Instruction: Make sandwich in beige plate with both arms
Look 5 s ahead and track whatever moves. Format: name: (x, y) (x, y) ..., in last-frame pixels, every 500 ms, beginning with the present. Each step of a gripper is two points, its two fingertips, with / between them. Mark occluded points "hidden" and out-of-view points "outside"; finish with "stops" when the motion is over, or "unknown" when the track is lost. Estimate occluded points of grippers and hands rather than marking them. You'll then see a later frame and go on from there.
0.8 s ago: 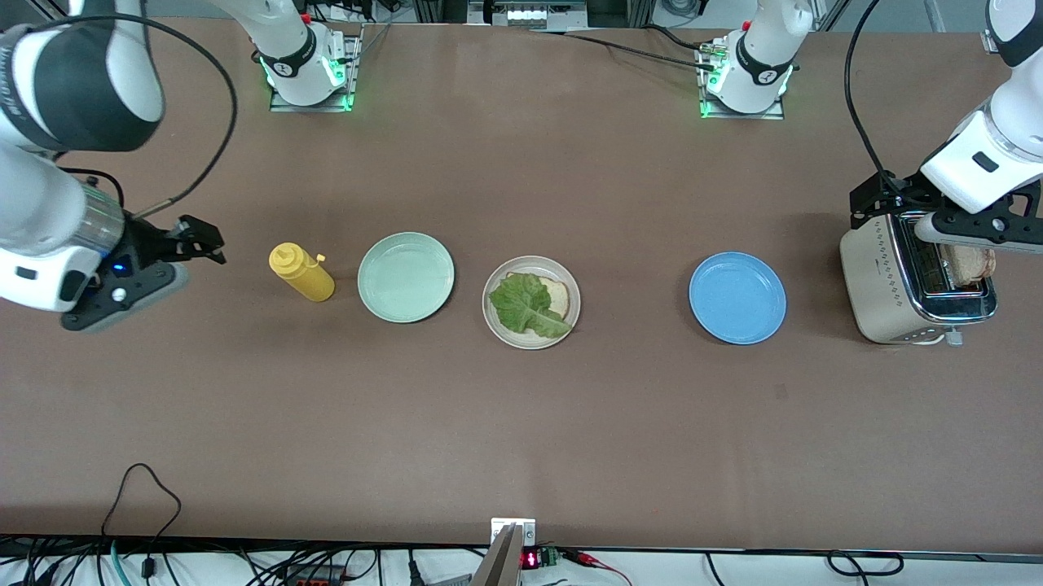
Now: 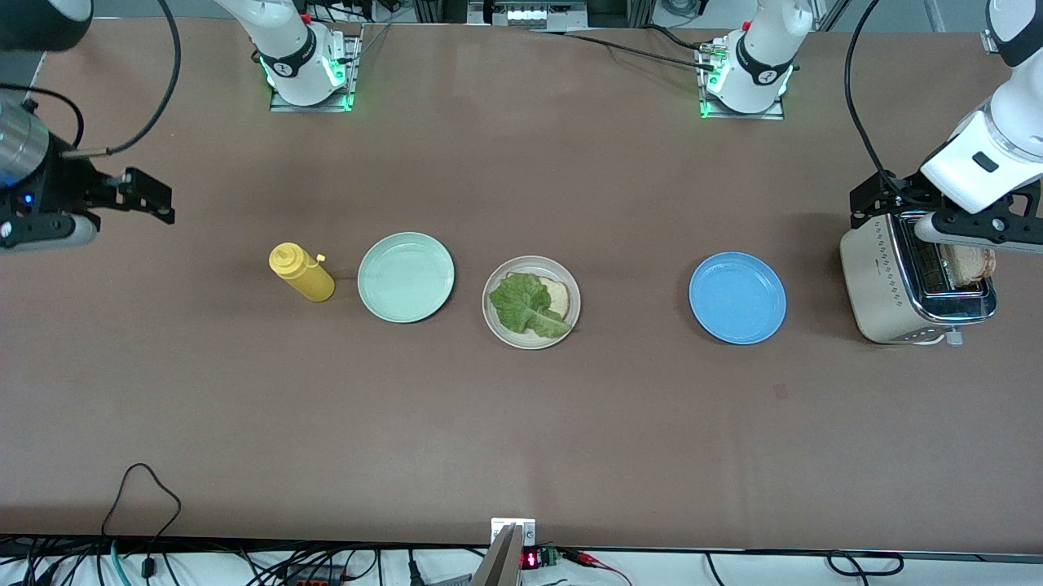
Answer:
robot's left gripper: (854, 224)/(921, 232) (854, 224)/(921, 232) (854, 224)/(921, 232) (854, 224)/(921, 232) (854, 224)/(921, 232) (854, 224)/(921, 232) (854, 224)/(921, 232) (920, 242)/(983, 242) (968, 251)/(1024, 258) (973, 255)/(1006, 259) (974, 256)/(980, 257)
robot's right gripper: (101, 226)/(169, 219) (100, 192)/(169, 186) (97, 194)/(166, 189) (102, 192)/(168, 194) (93, 193)/(159, 196) (93, 193)/(159, 196) (93, 193)/(159, 196) (94, 195)/(160, 197) (95, 201)/(160, 204) (95, 204)/(160, 207) (88, 205)/(153, 209)

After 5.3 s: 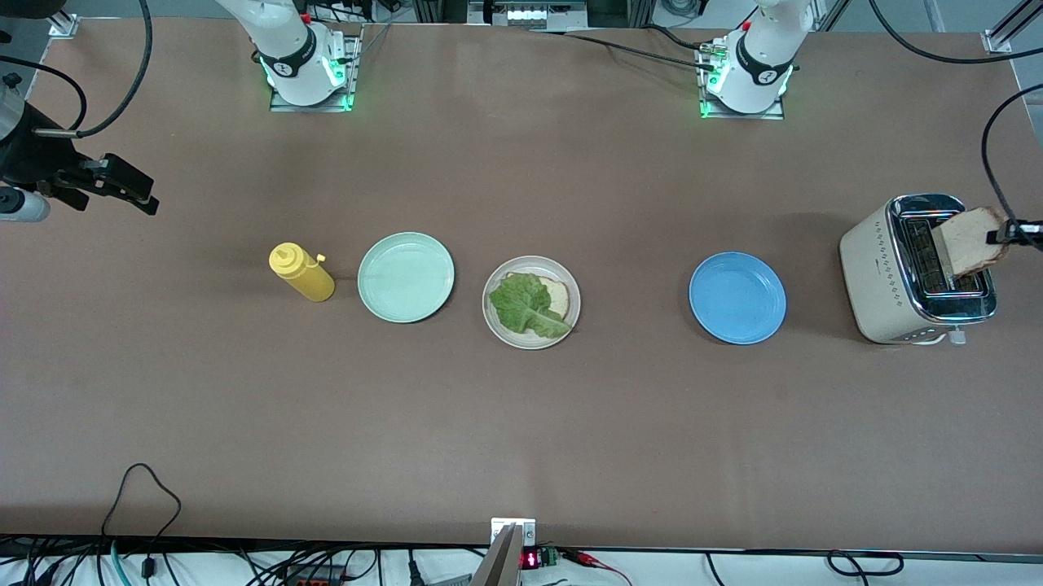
slice of toast bread: (966, 244) (931, 224) (745, 229) (589, 264) (558, 301) (531, 288) stops
robot's left gripper: (990, 238)/(995, 239) (968, 222)/(974, 224) (772, 220)/(776, 224) (613, 263)/(616, 266) (580, 301)/(583, 303) (553, 288)/(556, 290) (549, 289)/(553, 293) (572, 292)/(592, 317) (623, 288)/(646, 320) (701, 263)/(737, 296) (808, 246)/(864, 274)

